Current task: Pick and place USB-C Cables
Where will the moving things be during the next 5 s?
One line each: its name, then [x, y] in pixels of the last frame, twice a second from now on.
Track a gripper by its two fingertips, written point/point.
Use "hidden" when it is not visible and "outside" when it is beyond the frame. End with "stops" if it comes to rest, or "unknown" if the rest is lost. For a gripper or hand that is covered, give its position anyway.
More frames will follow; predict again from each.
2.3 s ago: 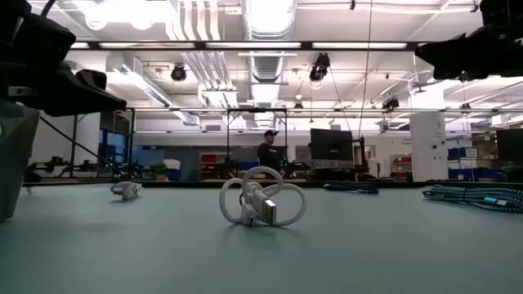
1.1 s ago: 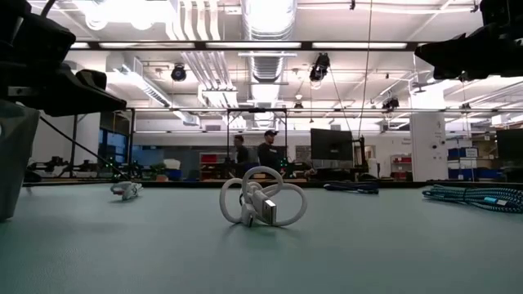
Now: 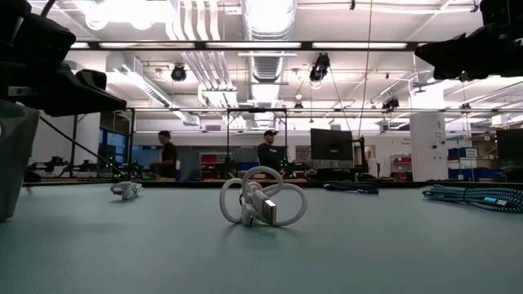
robot's left gripper: [120, 112]/[120, 112] [120, 112]/[120, 112] [121, 111]/[121, 111] [130, 58]/[130, 58] [131, 45]/[131, 45] [135, 49]/[135, 49] [136, 47]/[136, 47] [135, 41]/[135, 41] stops
robot's right gripper: [419, 66]/[415, 67] [410, 70]/[408, 71] [410, 66]/[408, 70] [409, 54]/[407, 58] [408, 35]/[406, 41] [402, 20]/[399, 26] [372, 45]/[371, 51] [355, 81]/[358, 85] [360, 141]/[363, 141] [352, 172]/[356, 172] [347, 183]/[356, 183]

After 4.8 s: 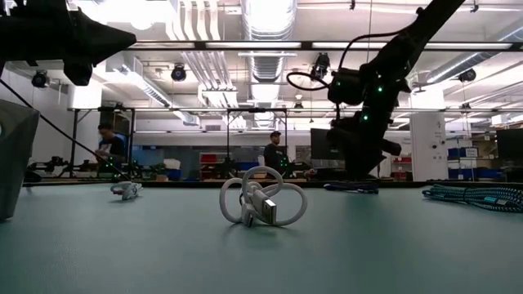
dark bundled cable: [351, 188] [351, 188] [351, 188] [344, 173] [299, 131] [275, 75] [272, 39] [278, 22] [279, 14] [267, 13] [252, 12]
robot's left gripper: [136, 43]/[136, 43] [136, 43]/[136, 43] [135, 41]/[135, 41] [134, 34]/[134, 34] [136, 27]/[136, 27] [139, 11]/[139, 11] outside outside outside outside outside
robot's right gripper: [347, 177]/[355, 177] [349, 191]/[357, 190] [351, 188]/[353, 188] [340, 169]/[341, 169] [297, 131]/[298, 131] [269, 73]/[269, 74] [269, 37]/[269, 38] [270, 9]/[270, 10] outside outside outside

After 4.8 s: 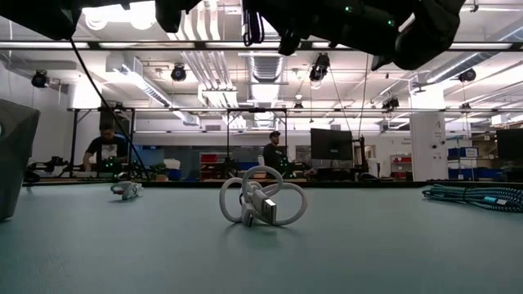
dark bundled cable: [253, 12] [250, 11] [250, 12] [250, 13] [250, 15] [246, 13] [241, 9] hidden hidden hidden hidden
robot's right gripper: outside outside outside outside outside/[243, 4] outside/[260, 12] outside/[287, 3] outside/[293, 7] [295, 12]/[293, 18] [296, 15]/[294, 21] [296, 16]/[294, 22]

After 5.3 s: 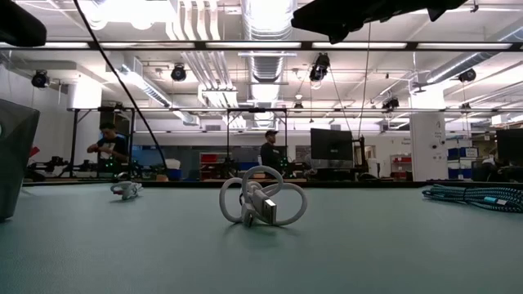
robot's left gripper: outside outside outside outside outside outside outside outside outside outside [20, 73]/[9, 64]
robot's right gripper: [296, 16]/[294, 22] [297, 18]/[295, 24] [297, 18]/[295, 24] [297, 19]/[295, 24] [297, 19]/[295, 24] [297, 19]/[295, 25] [297, 19]/[295, 25] [297, 19]/[295, 25] [297, 20]/[295, 25] [297, 20]/[295, 25] [301, 32]/[300, 39]

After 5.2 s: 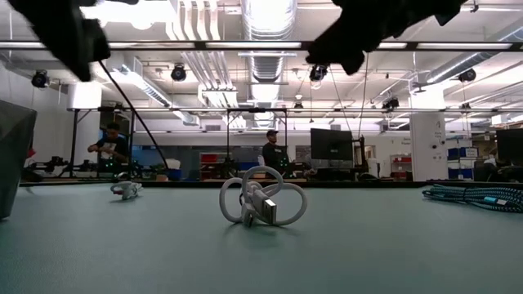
blue braided cable: [476, 198] [476, 198] [476, 198] [476, 198] [476, 198] [476, 198] [476, 198] [469, 193] [459, 187] [418, 153] [347, 93]
robot's left gripper: [92, 78]/[89, 72] [170, 72]/[168, 73] [181, 71]/[179, 73] [184, 70]/[183, 73] [185, 69]/[184, 72] [184, 70]/[184, 73] [184, 70]/[183, 73] [184, 70]/[183, 73] [187, 69]/[186, 71] [196, 62]/[195, 65] [207, 55]/[206, 56]
robot's right gripper: [310, 51]/[309, 59] [339, 82]/[341, 92] [423, 119]/[431, 128] [459, 142]/[472, 146] [452, 164]/[463, 164] [455, 180]/[466, 178] [458, 200]/[468, 196] [458, 201]/[461, 200] [457, 200]/[458, 200] [404, 157]/[404, 157] [333, 82]/[333, 83]

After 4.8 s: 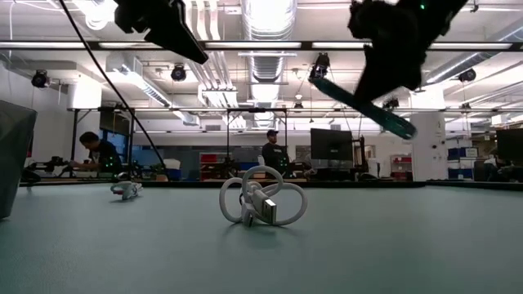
blue braided cable: [364, 108] [323, 71] [308, 29] [297, 17] [291, 16] [288, 15] [287, 15] [287, 16] stops
robot's left gripper: [203, 58]/[202, 59] [218, 42]/[218, 42] outside outside outside outside outside outside outside outside outside
robot's right gripper: [353, 105]/[354, 105] [317, 68]/[317, 68] [302, 2]/[301, 3] outside outside outside outside outside outside outside outside/[282, 0]

